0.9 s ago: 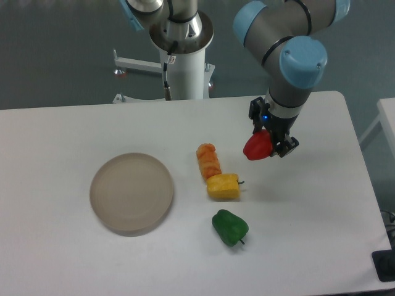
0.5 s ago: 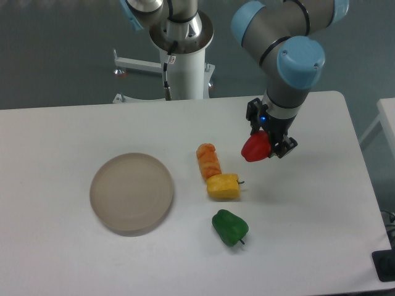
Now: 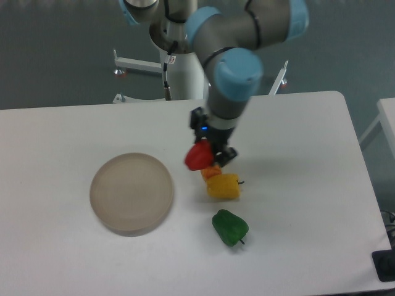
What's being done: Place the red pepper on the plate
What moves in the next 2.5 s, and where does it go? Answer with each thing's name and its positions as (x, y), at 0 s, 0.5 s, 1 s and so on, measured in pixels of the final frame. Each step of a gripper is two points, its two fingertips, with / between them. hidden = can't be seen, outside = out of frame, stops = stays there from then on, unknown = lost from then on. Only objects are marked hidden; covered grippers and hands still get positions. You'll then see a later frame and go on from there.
red bell pepper: (200, 156) (142, 171) (127, 189) (125, 197) stops
gripper: (210, 154)/(209, 152) (147, 168)/(146, 166) (141, 192)/(128, 175) (144, 193)/(124, 167) (203, 168)/(179, 144) (262, 150)/(245, 122)

